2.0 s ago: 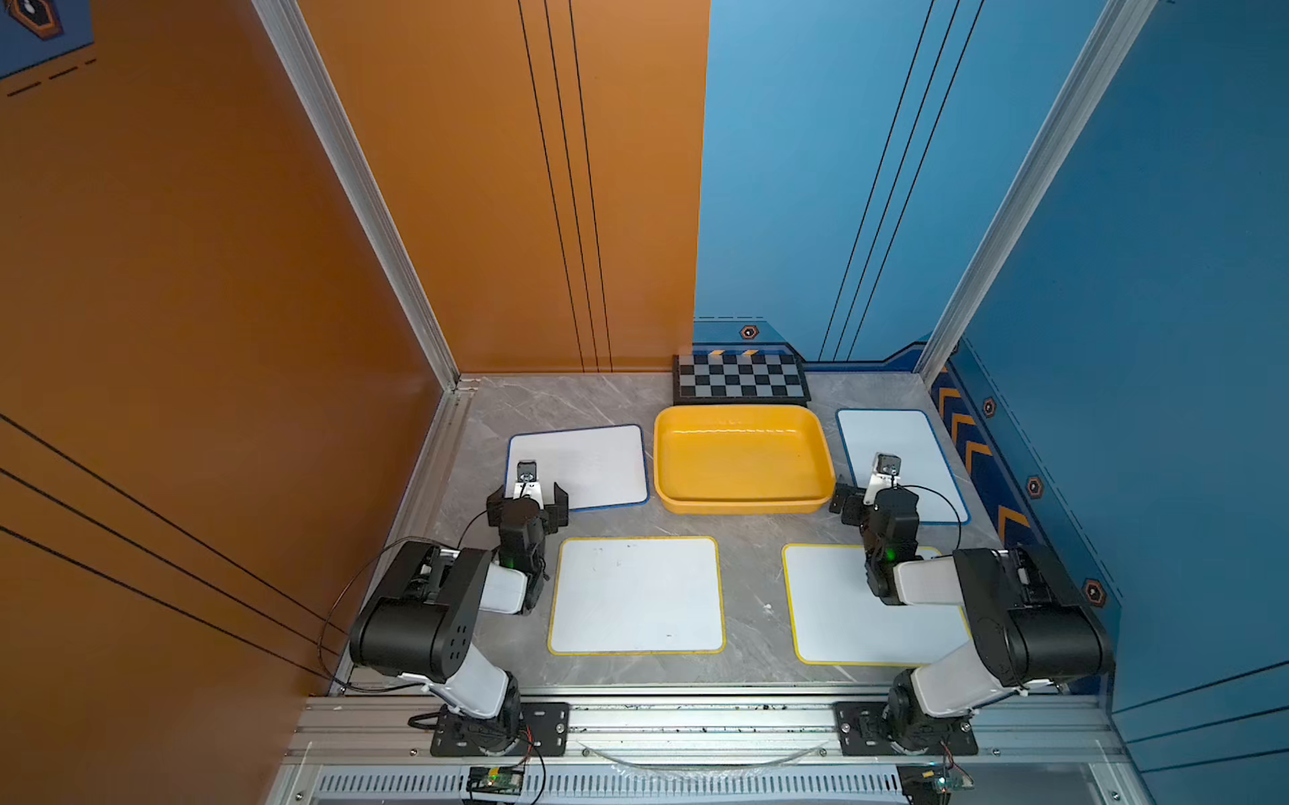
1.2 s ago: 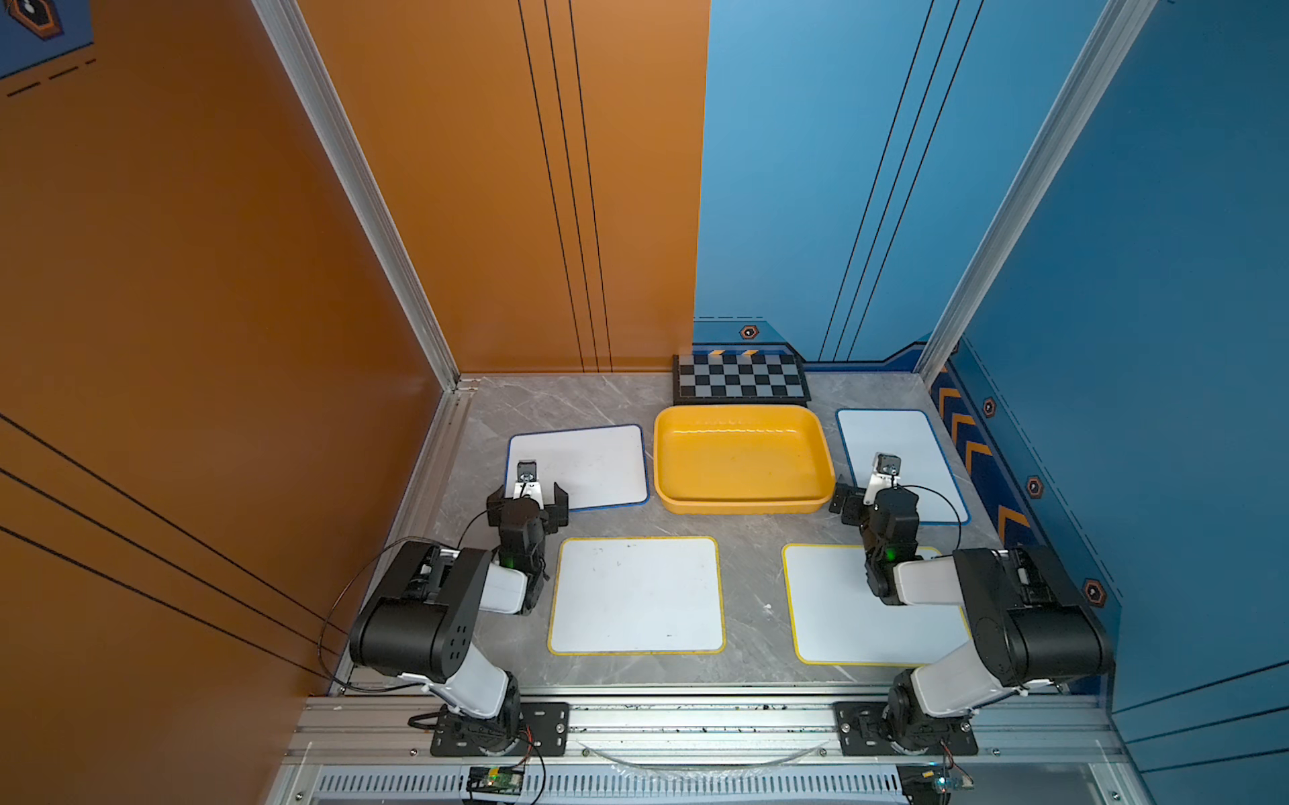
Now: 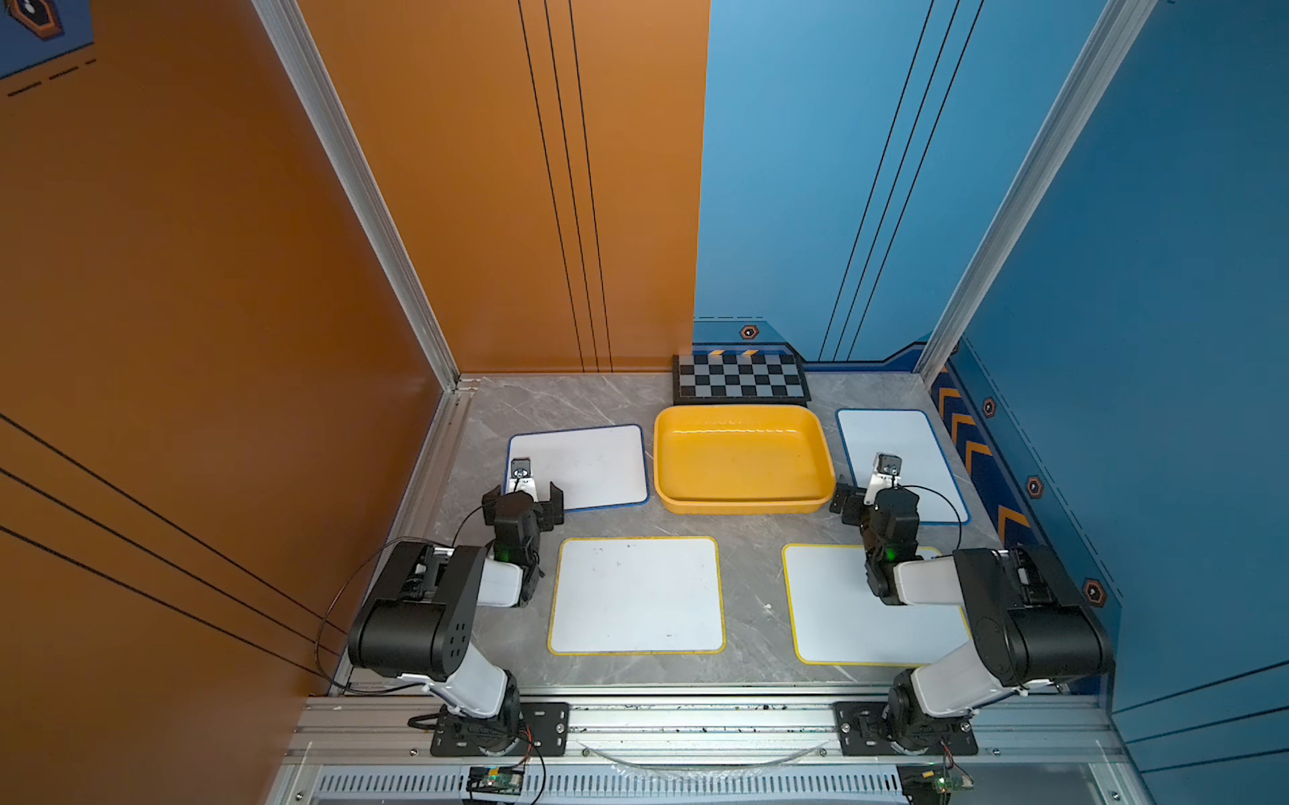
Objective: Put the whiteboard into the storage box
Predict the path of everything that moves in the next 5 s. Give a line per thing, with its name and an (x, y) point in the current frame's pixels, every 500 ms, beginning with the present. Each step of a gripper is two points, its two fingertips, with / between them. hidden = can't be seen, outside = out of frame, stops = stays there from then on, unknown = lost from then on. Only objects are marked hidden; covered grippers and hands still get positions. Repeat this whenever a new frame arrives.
yellow-framed whiteboard: (637, 594) (637, 594) (637, 594) (637, 594) (637, 594) (637, 594) (637, 594) (645, 594) (666, 595) (692, 593) (703, 592)
robot's left gripper: (501, 488)/(550, 485) (499, 480)/(549, 476) (522, 423)/(568, 416) (565, 452)/(614, 455) (505, 504)/(567, 502) (518, 558)/(569, 548) (526, 588)/(574, 577) (550, 592)/(597, 583) (579, 589)/(624, 579) (622, 573)/(666, 565) (601, 585)/(648, 574)
robot's right gripper: (843, 476)/(894, 484) (860, 452)/(914, 463) (838, 454)/(898, 456) (791, 484)/(850, 474) (750, 527)/(804, 512) (726, 548)/(779, 535) (712, 569)/(763, 561) (699, 582)/(748, 575) (700, 587)/(750, 582) (715, 576)/(765, 577) (726, 572)/(777, 575)

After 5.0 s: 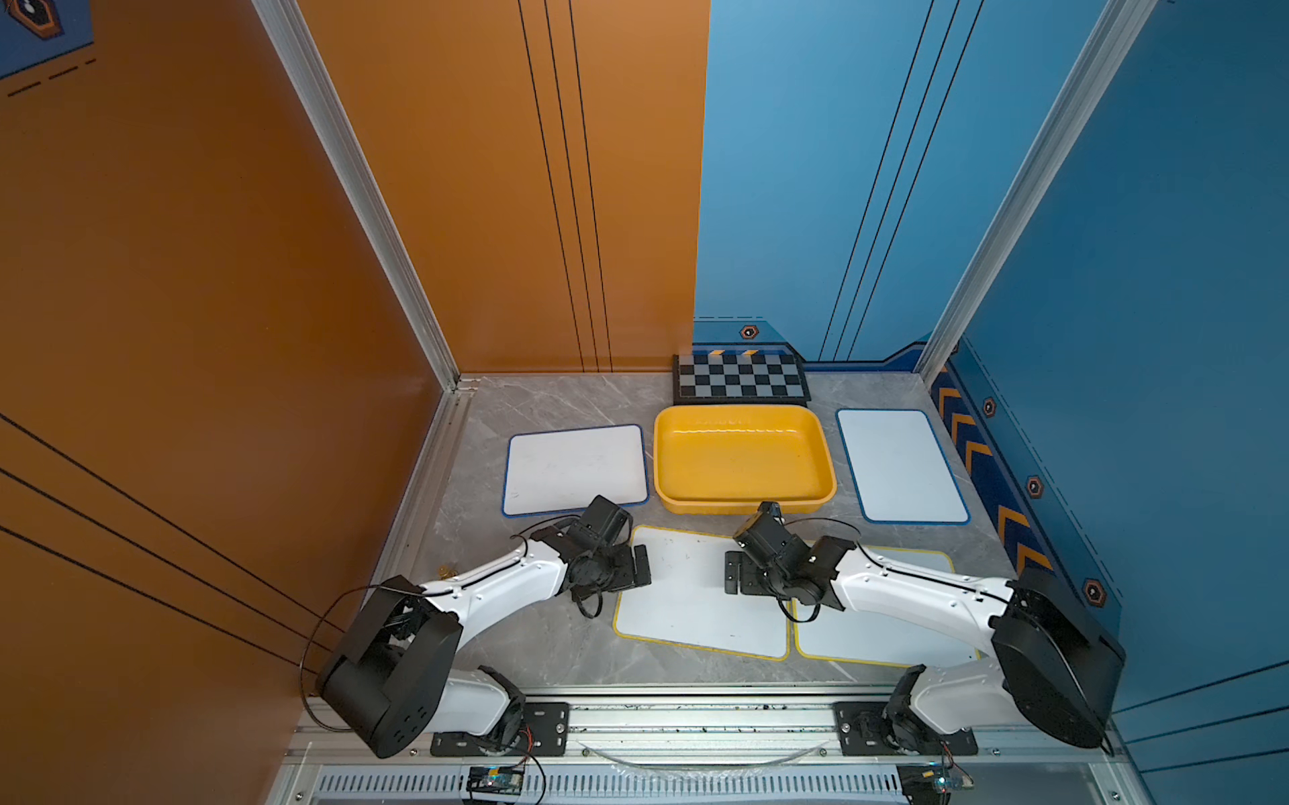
yellow-framed whiteboard: (703, 592) (703, 592) (703, 592) (700, 592) (694, 588) (689, 582) (687, 580) (685, 578) (682, 578) stops
robot's left gripper: (601, 585)/(648, 574) (599, 587)/(646, 576) (600, 587)/(646, 577) (600, 587)/(647, 578) (599, 588)/(646, 578) (606, 594)/(652, 583) (587, 616)/(635, 604) (589, 622)/(640, 615) (599, 621)/(649, 611) (601, 623)/(648, 608) (603, 622)/(644, 601)
robot's right gripper: (726, 572)/(777, 575) (742, 600)/(795, 605) (740, 612)/(793, 618) (734, 616)/(787, 622) (727, 614)/(780, 617) (722, 588)/(773, 593) (720, 577)/(769, 583) (717, 578)/(765, 583) (715, 581)/(763, 585) (716, 579)/(763, 584) (710, 561)/(755, 566)

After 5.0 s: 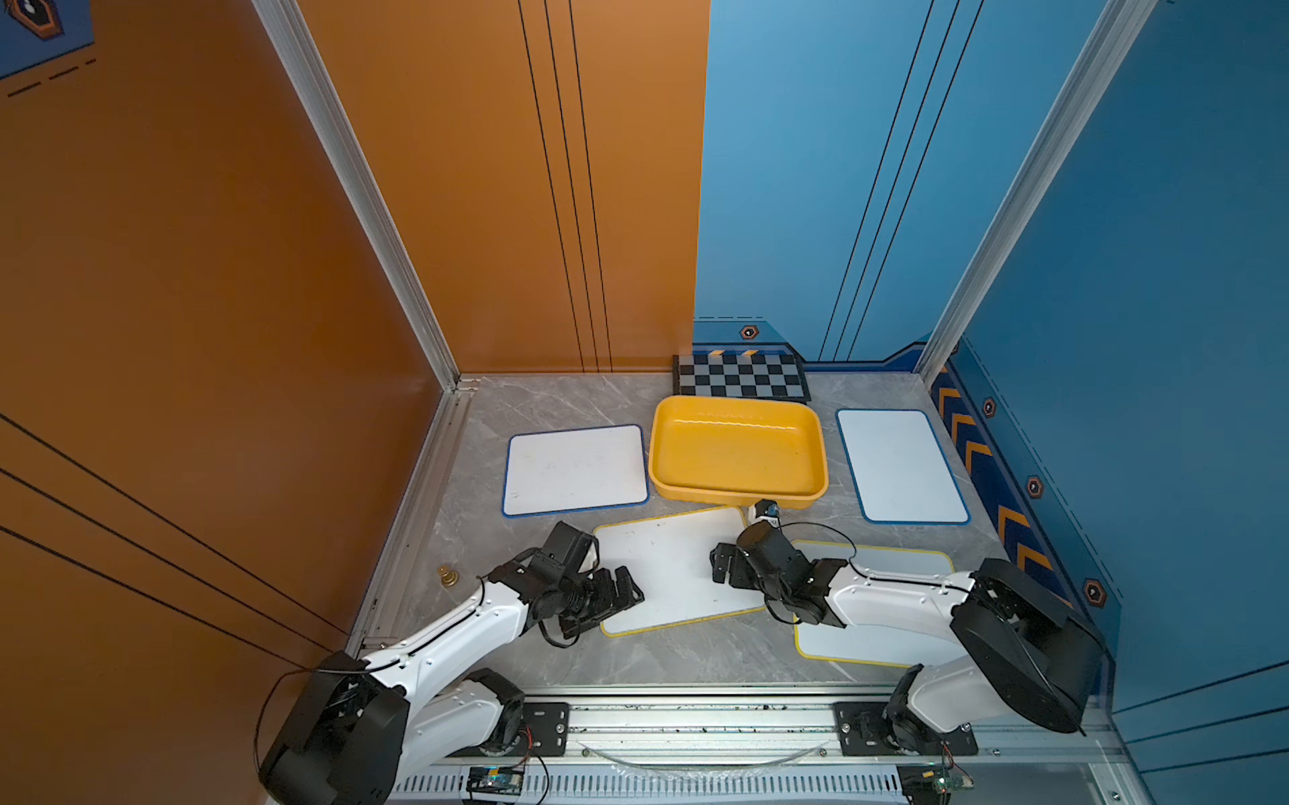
yellow-framed whiteboard: (677, 570) (665, 586) (658, 592) (655, 588) (658, 591) (658, 589) (667, 585) (670, 574) (664, 566) (661, 546) (656, 502)
robot's left gripper: (603, 622)/(644, 601) (613, 614)/(645, 594) (603, 619)/(639, 596) (599, 609)/(634, 585) (602, 612)/(629, 593) (605, 609)/(627, 594) (613, 600)/(620, 595) (621, 577)/(623, 576) (615, 574)/(617, 573) (612, 552)/(613, 551) (602, 504)/(604, 504)
robot's right gripper: (710, 561)/(755, 566) (701, 585)/(745, 589) (699, 593)/(742, 598) (708, 594)/(749, 602) (705, 593)/(745, 601) (710, 596)/(748, 604) (727, 601)/(767, 611) (778, 595)/(820, 615) (787, 579)/(831, 600) (795, 547)/(839, 569) (802, 513)/(847, 534)

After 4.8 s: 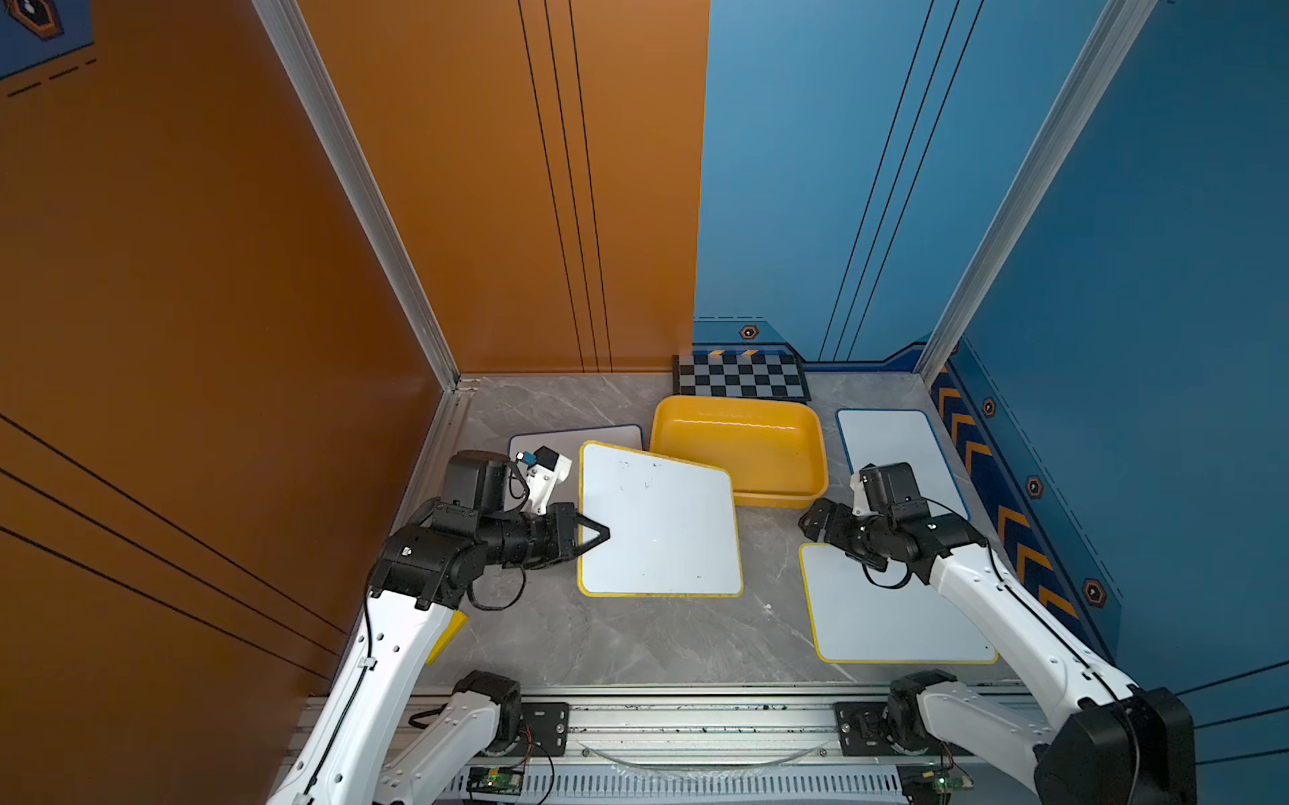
yellow-framed whiteboard: (661, 523) (648, 469) (642, 434) (643, 431) (641, 434) (641, 437) (649, 442) (657, 446) (678, 445) (702, 440) (722, 439)
robot's left gripper: (606, 533)/(608, 533) (594, 467)/(596, 467) (592, 443)/(593, 443) (593, 442)/(594, 441) (590, 444)/(591, 443) (590, 448)/(591, 448) (601, 453)/(602, 452) (608, 454)/(609, 453) (633, 449)/(635, 448) (662, 442)/(664, 441) (687, 433)/(688, 432)
robot's right gripper: (801, 522)/(846, 544) (804, 495)/(846, 514) (804, 490)/(835, 505) (813, 494)/(831, 501) (823, 495)/(832, 497) (825, 495)/(833, 497) (825, 496)/(834, 498) (825, 496)/(835, 497) (813, 497)/(846, 506) (832, 476)/(874, 487) (839, 484)/(884, 495)

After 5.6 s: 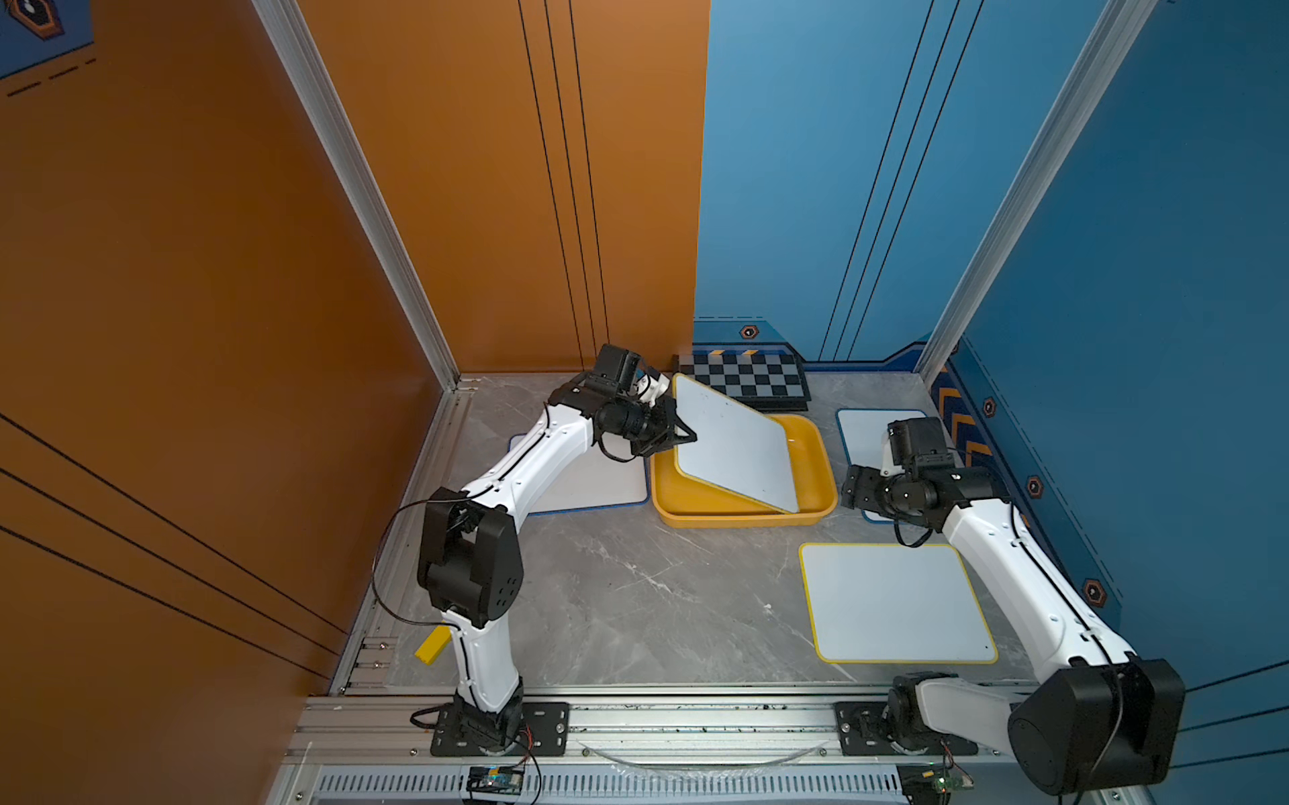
yellow-framed whiteboard: (735, 445) (741, 451) (743, 453) (743, 459) (739, 467) stops
robot's left gripper: (695, 438)/(697, 437) (703, 443)/(704, 443) (706, 446)/(708, 445) (699, 454)/(705, 450) (684, 472)/(698, 464) (679, 479)/(695, 469) (678, 487)/(696, 479) stops
robot's right gripper: (844, 489)/(890, 502) (843, 490)/(890, 502) (839, 493)/(886, 506) (834, 498)/(881, 510) (823, 507)/(868, 519) (806, 506)/(847, 517) (794, 507)/(833, 518) (787, 510)/(826, 520) stops

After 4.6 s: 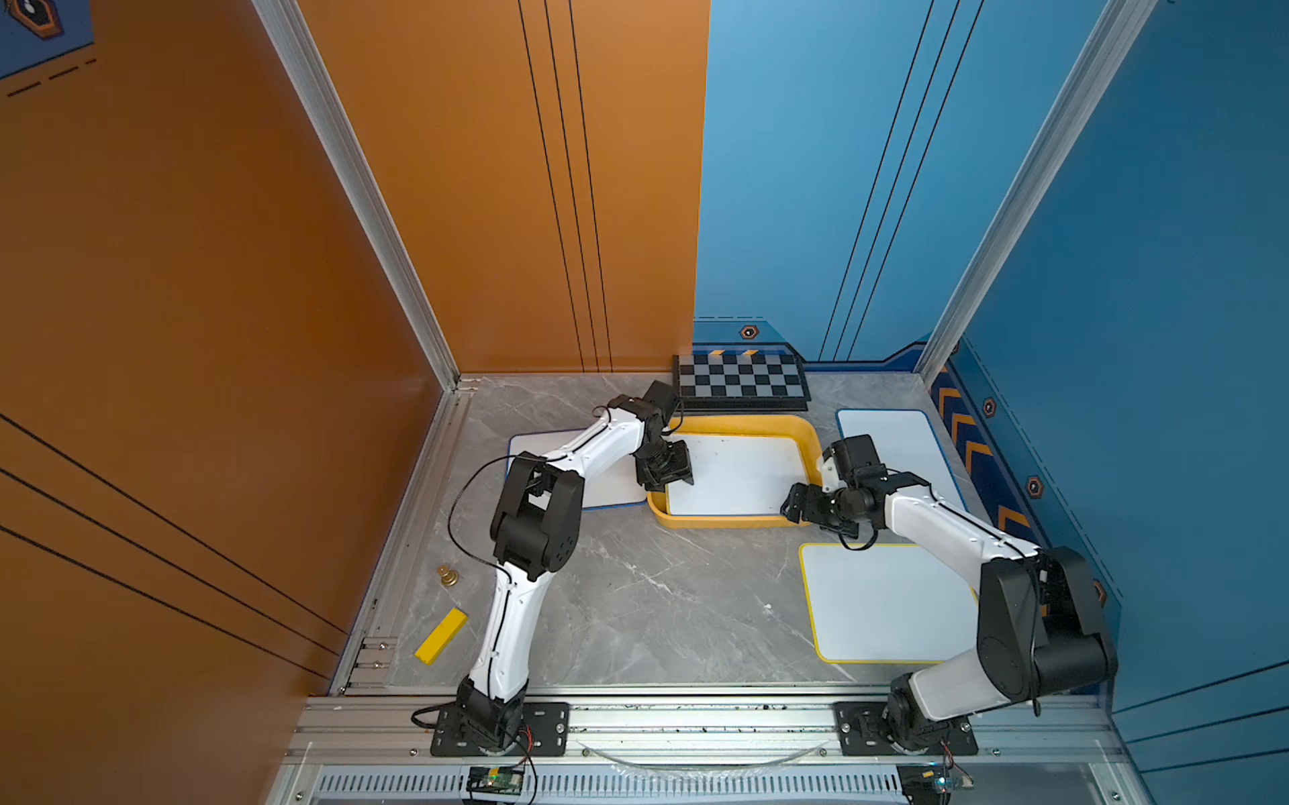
robot's left gripper: (670, 489)/(692, 482) (669, 489)/(695, 480) (663, 488)/(690, 479) (671, 493)/(698, 486) (683, 472)/(713, 468) (674, 532)/(706, 534) (690, 570)/(717, 564) (714, 557)/(738, 550) (724, 569)/(748, 561) (734, 575)/(757, 567) (731, 608)/(755, 599)
robot's right gripper: (782, 510)/(820, 522) (786, 515)/(824, 527) (789, 517)/(828, 530) (796, 519)/(836, 532) (834, 505)/(874, 528) (885, 506)/(924, 540) (933, 523)/(974, 563) (941, 553)/(986, 590) (946, 564)/(986, 602) (942, 565)/(979, 605) (908, 557)/(947, 591)

